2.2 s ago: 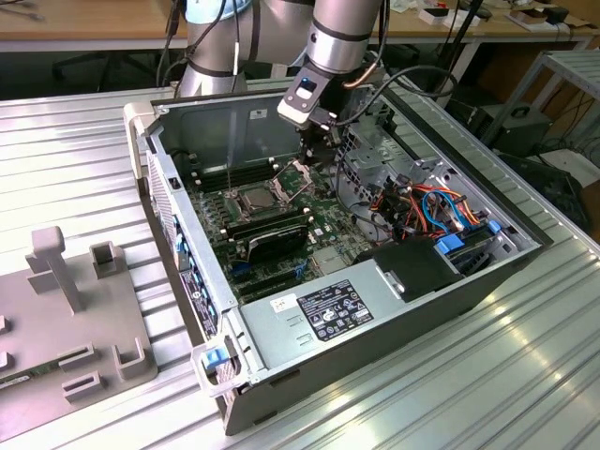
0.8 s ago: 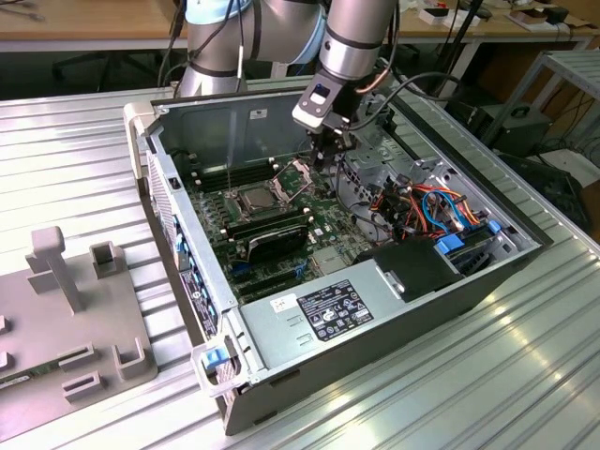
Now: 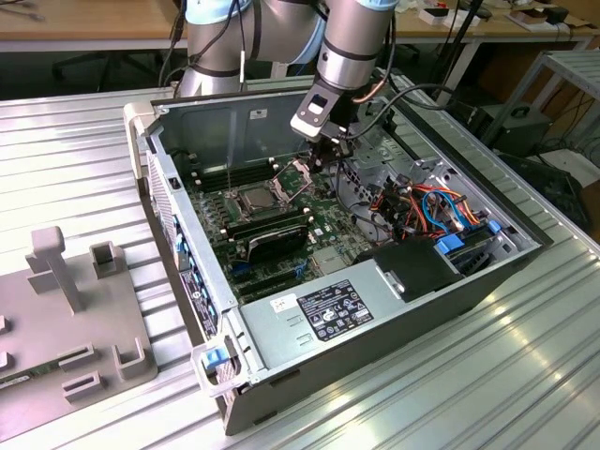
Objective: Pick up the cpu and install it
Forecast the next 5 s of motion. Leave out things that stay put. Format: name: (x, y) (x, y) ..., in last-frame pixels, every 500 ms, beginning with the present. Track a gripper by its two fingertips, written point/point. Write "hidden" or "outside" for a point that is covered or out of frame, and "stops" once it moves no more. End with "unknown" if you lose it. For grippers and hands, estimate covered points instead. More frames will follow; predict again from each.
metal CPU socket load plate: (292, 181) (292, 181) (290, 180) (287, 179) (280, 177) (273, 182) (267, 189) (260, 195) stops
gripper: (315, 170)/(315, 170) (314, 171)/(314, 171) (310, 172)/(310, 171) (301, 174)/(301, 173) (292, 175)/(292, 175) (282, 177)/(282, 177) (278, 178)/(278, 178) (278, 178)/(278, 178) (273, 180)/(273, 180) (264, 185)/(264, 185) (263, 186)/(263, 185)

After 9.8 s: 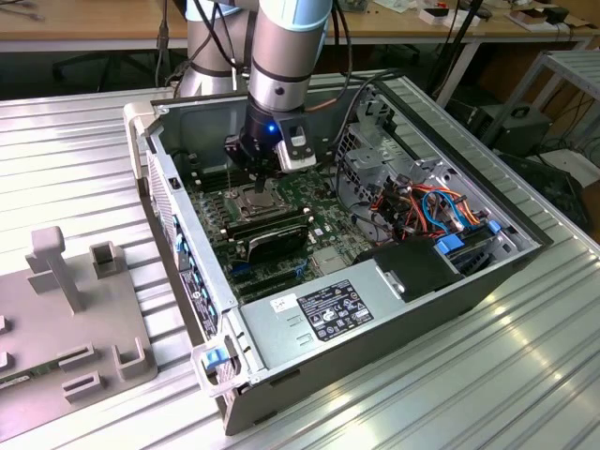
gripper: (259, 188)/(259, 188) (259, 188)/(258, 188) (258, 189)/(258, 189) (258, 189)/(258, 189) (258, 190)/(258, 190) (259, 191)/(258, 191) (255, 193)/(255, 193) (250, 194)/(250, 194) (247, 196)/(247, 196) stops

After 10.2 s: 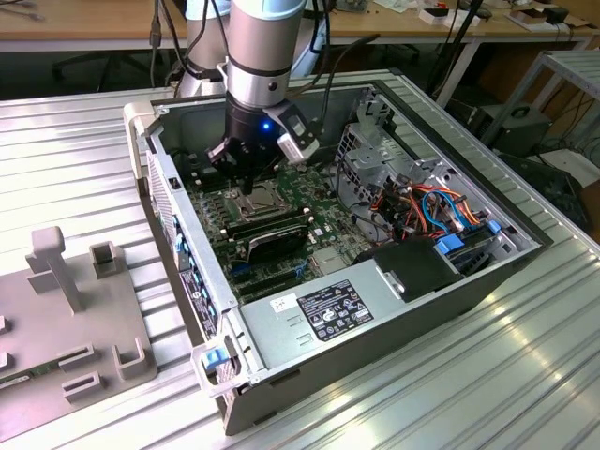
gripper: (246, 190)/(246, 190) (254, 188)/(253, 188) (261, 186)/(261, 187) (262, 181)/(262, 181) (262, 179)/(262, 179) (262, 179)/(262, 179) (262, 179)/(262, 179) (259, 180)/(259, 180) (246, 182)/(246, 183) (232, 185)/(232, 185) (228, 183)/(228, 183)

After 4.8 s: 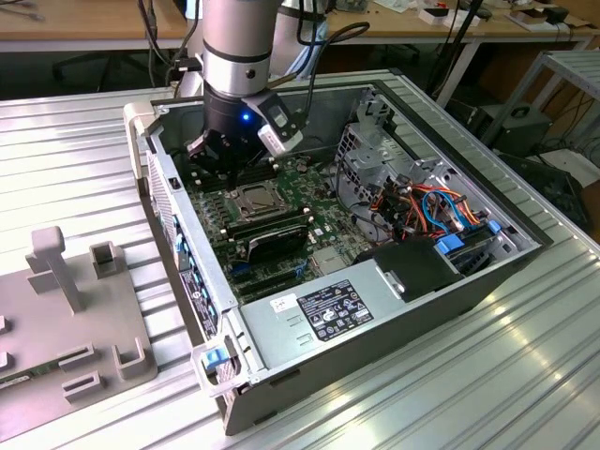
thin metal socket lever: (229, 174) (229, 174) (229, 174) (229, 174) (229, 174) (231, 174) (234, 173) (245, 177) stops
gripper: (229, 186)/(229, 186) (227, 180)/(227, 180) (226, 178)/(225, 178) (224, 175)/(223, 175) (223, 173)/(222, 173) (227, 172)/(226, 172) (234, 171)/(234, 171) (238, 170)/(238, 170) stops

